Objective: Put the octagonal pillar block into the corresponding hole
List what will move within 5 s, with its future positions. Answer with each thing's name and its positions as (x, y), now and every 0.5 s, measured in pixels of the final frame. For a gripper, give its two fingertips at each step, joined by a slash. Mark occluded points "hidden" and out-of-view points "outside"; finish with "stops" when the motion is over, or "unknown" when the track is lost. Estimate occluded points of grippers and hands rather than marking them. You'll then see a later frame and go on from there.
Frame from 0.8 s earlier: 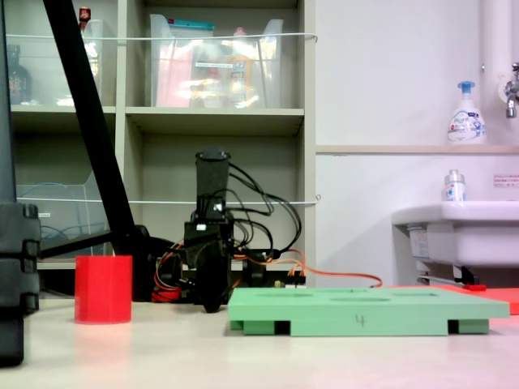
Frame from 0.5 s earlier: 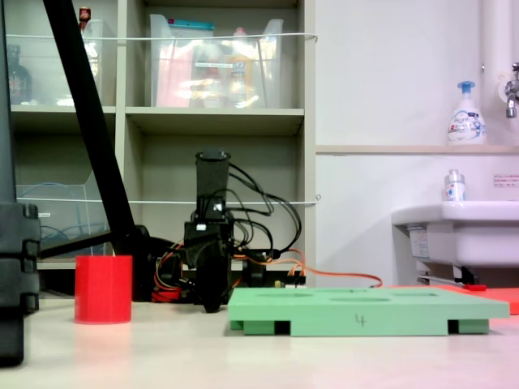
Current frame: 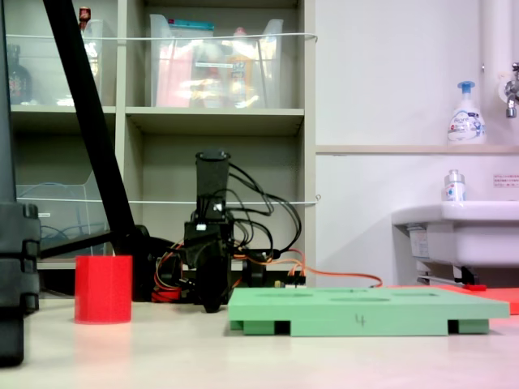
red octagonal block: (103, 289) (103, 289) (103, 289) (103, 289) (103, 289) (104, 288) (104, 287) (105, 286) (130, 250) (185, 246) (248, 252)
black robot gripper: (210, 307)/(213, 310) (169, 280)/(206, 310) (136, 254)/(187, 288) (103, 227)/(168, 266) (70, 201)/(148, 244) (70, 226)/(145, 259) (70, 251)/(142, 275) (70, 276)/(139, 290) (104, 236)/(168, 248) (161, 232)/(224, 242) (223, 238)/(286, 245)

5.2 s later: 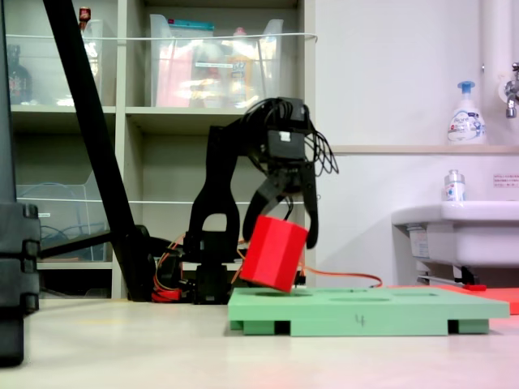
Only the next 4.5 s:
red octagonal block: (273, 254) (280, 251) (286, 251) (288, 264) (290, 275) (287, 281) stops
black robot gripper: (247, 241)/(311, 246) (253, 238)/(317, 244) (257, 238)/(323, 244) (259, 252)/(325, 259) (258, 258)/(327, 270) (248, 237)/(330, 265) (234, 170)/(323, 198) (230, 136)/(252, 140) (179, 185)/(195, 185) (198, 273)/(205, 275)

